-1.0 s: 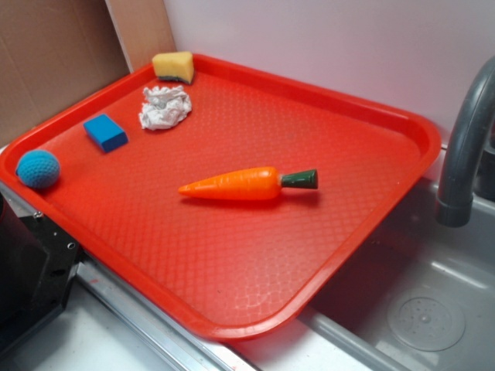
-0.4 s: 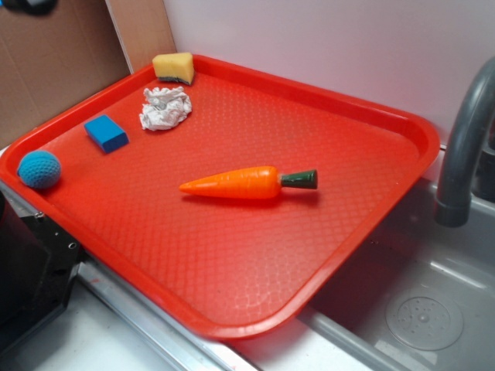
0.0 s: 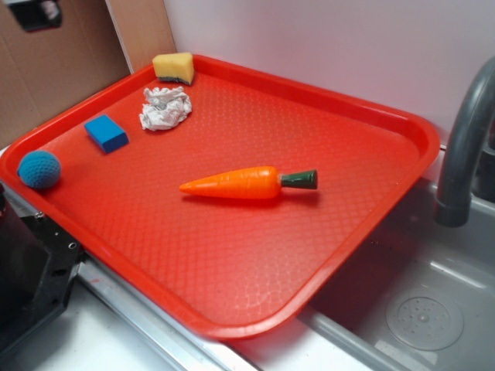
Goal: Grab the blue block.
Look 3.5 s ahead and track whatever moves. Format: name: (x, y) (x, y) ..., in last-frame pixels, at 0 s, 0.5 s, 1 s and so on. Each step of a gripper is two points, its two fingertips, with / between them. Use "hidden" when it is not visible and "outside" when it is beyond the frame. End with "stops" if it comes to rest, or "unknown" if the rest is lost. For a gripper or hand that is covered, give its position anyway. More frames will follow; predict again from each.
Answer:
blue block: (106, 133) (106, 133) (105, 134) (101, 127) (88, 83) (78, 49) hidden hidden
robot's right gripper: (9, 44)/(63, 36) (46, 73)/(104, 57) (69, 130)/(121, 115) (92, 148)/(141, 134) (93, 133)/(131, 123) (107, 31)/(144, 31) outside outside

